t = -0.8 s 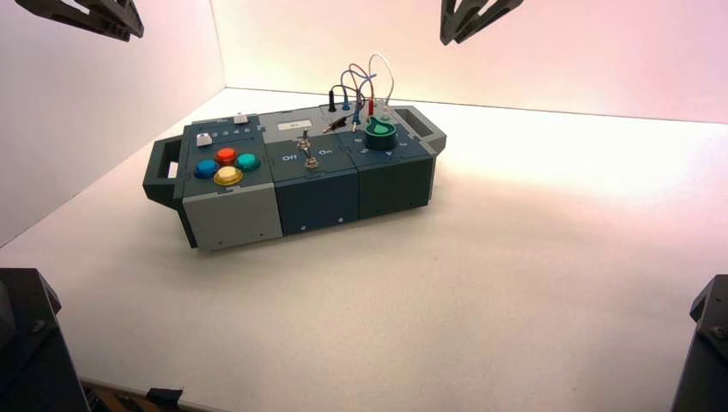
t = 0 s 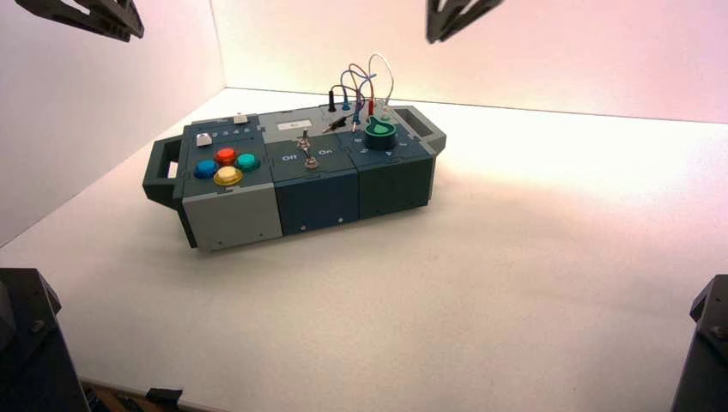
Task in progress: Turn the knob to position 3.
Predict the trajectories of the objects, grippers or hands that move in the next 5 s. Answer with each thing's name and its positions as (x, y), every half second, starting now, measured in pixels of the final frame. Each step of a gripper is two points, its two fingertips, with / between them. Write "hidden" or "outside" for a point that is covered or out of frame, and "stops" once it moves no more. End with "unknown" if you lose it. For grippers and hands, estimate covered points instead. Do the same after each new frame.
robot's left gripper: (108, 30)/(134, 24) (102, 37)/(128, 32) (95, 21)/(121, 15) (94, 23)/(121, 17) (94, 27)/(120, 20) (96, 23)/(123, 15) stops
robot's right gripper: (424, 28)/(452, 28) (364, 79)/(364, 79) (351, 96)/(351, 96) (363, 109)/(364, 109) (376, 116)/(376, 116) (384, 116)/(384, 116) (390, 116)/(390, 116) (395, 118)/(395, 118) (396, 116)/(396, 116) (399, 81)/(399, 81) (405, 104)/(405, 104)

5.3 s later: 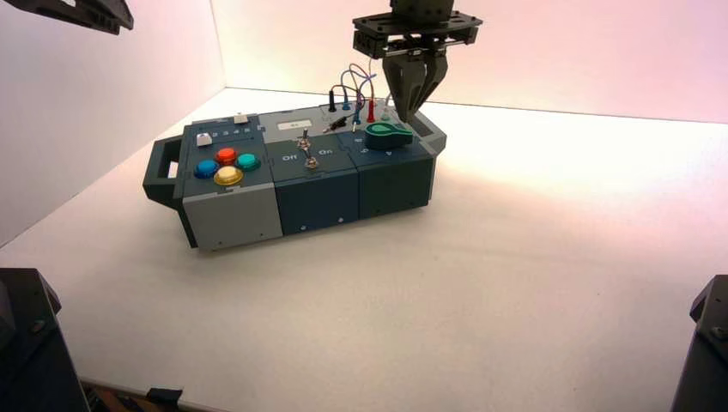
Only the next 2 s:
robot's right gripper: (405, 110)/(405, 110) (405, 125)/(405, 125) (405, 132)/(405, 132) (404, 127)/(404, 127) (401, 94)/(401, 94)

